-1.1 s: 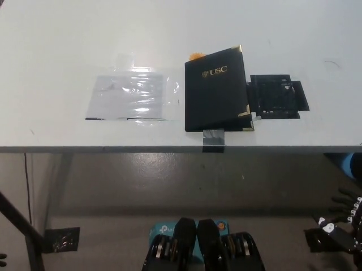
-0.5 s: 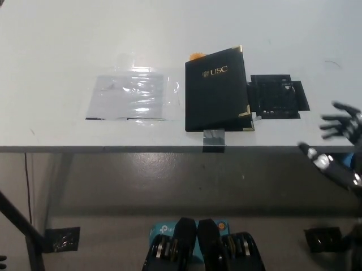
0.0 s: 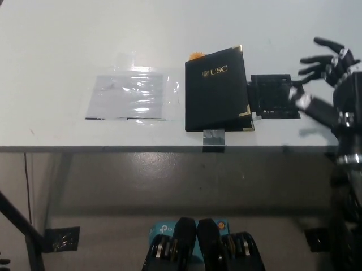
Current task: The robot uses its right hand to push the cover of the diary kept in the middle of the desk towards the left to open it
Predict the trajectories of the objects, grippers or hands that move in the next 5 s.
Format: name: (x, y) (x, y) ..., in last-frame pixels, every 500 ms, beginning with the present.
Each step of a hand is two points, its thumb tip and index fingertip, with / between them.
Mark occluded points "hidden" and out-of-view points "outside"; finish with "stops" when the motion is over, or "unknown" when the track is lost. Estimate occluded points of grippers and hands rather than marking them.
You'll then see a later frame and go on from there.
black USC diary: (218, 92) (218, 92) (218, 92) (218, 92) (216, 92) (214, 90) (212, 89) (206, 89) (189, 92) (182, 96) (182, 97)
right robot hand: (292, 89)/(315, 40) (290, 46)/(330, 27) (279, 69)/(318, 75) (265, 99)/(294, 96) (240, 104)/(270, 98) (216, 105)/(248, 97) (193, 105)/(229, 97) (162, 113)/(203, 96) (146, 137)/(171, 93) (157, 146)/(158, 95) (153, 145)/(148, 98)
left robot hand: outside outside outside outside outside outside (2, 239)/(14, 252) (7, 237)/(20, 249) (10, 234)/(22, 247) (12, 228)/(24, 240) (11, 226)/(23, 237)

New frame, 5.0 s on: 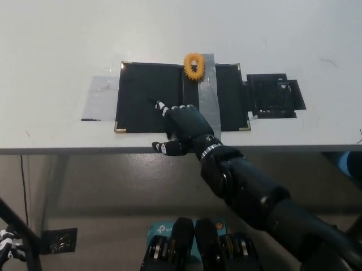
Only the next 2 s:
right robot hand: (153, 145)/(148, 98) (161, 142)/(166, 87) (196, 141)/(213, 88) outside outside
left robot hand: (11, 226)/(23, 237) (12, 229)/(24, 241) (13, 232)/(25, 246) (8, 240)/(20, 254) (4, 245)/(15, 259)

